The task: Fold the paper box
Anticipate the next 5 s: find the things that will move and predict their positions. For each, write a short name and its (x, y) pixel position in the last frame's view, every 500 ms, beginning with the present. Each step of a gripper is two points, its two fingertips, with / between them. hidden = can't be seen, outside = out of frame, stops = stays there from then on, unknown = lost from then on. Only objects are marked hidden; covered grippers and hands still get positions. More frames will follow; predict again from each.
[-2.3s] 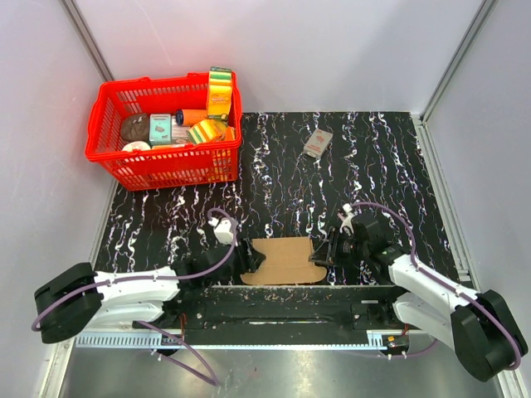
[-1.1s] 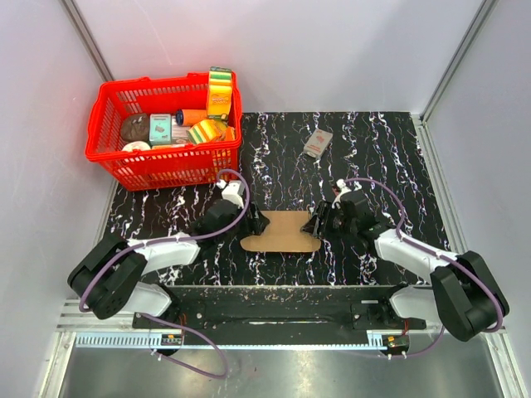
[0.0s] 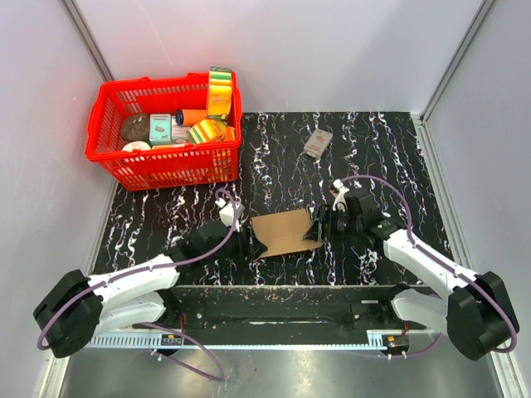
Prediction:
left gripper: (267, 248)/(265, 250) (264, 253)/(262, 255) (265, 251)/(263, 254) (256, 242)/(254, 245) (256, 243)/(255, 245) (260, 238)/(259, 241) (261, 231)/(260, 233) (262, 227)/(260, 230) (259, 223)/(258, 226) (257, 217)/(255, 219) (257, 222)/(256, 224)
right gripper: (304, 236)/(305, 239) (304, 242)/(305, 245) (302, 245)/(304, 248) (305, 232)/(307, 234) (305, 225)/(307, 227) (303, 225)/(305, 227) (305, 226)/(307, 229) (306, 226)/(307, 229) (310, 223)/(311, 226) (320, 212)/(322, 216) (315, 205)/(317, 208)

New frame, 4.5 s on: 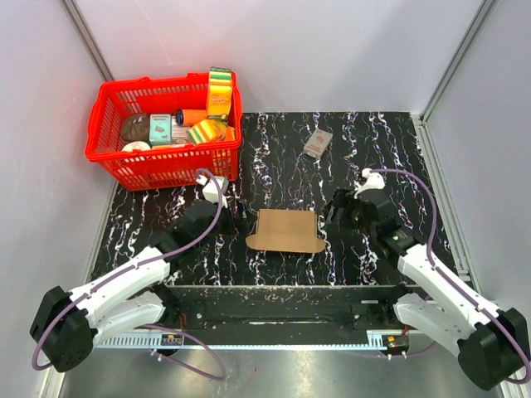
left gripper: (256, 216)/(255, 219) (257, 222)/(256, 225) (258, 236)/(256, 239) (263, 238)/(262, 241) (267, 243)/(266, 246) (269, 245)/(267, 247) (270, 246)/(268, 248) stops
right gripper: (320, 211)/(323, 215) (315, 204)/(316, 207) (310, 220)/(312, 223) (306, 239)/(308, 241) (305, 243)/(306, 245) (302, 243)/(304, 246) stops

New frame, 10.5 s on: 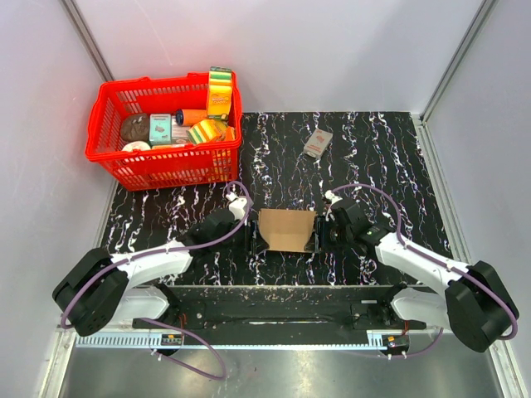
left gripper: (269, 245)/(267, 248) (268, 244)/(266, 247) (267, 244)/(266, 246) (268, 244)/(266, 246) (269, 242)/(267, 245) (272, 244)/(270, 246) (268, 251)/(267, 253) (265, 244)/(264, 247) (263, 237)/(262, 239) (267, 232)/(266, 234) (268, 233)/(266, 235)
right gripper: (304, 247)/(305, 250) (304, 248)/(306, 250) (305, 248)/(306, 251) (305, 249)/(307, 251) (305, 249)/(307, 251) (303, 248)/(304, 250) (300, 241)/(302, 243) (302, 241)/(304, 243) (304, 238)/(306, 240) stops

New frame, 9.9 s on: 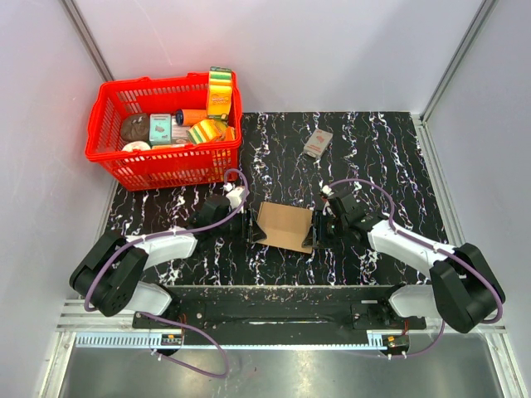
left gripper: (266, 237)/(265, 240) (266, 237)/(265, 240) (266, 237)/(265, 240) (264, 238)/(263, 240) (261, 237)/(259, 239) (258, 227)/(256, 229) (266, 212)/(264, 214) (274, 210)/(273, 212) (280, 214)/(278, 216) (284, 216)/(281, 219) (284, 216)/(282, 219)

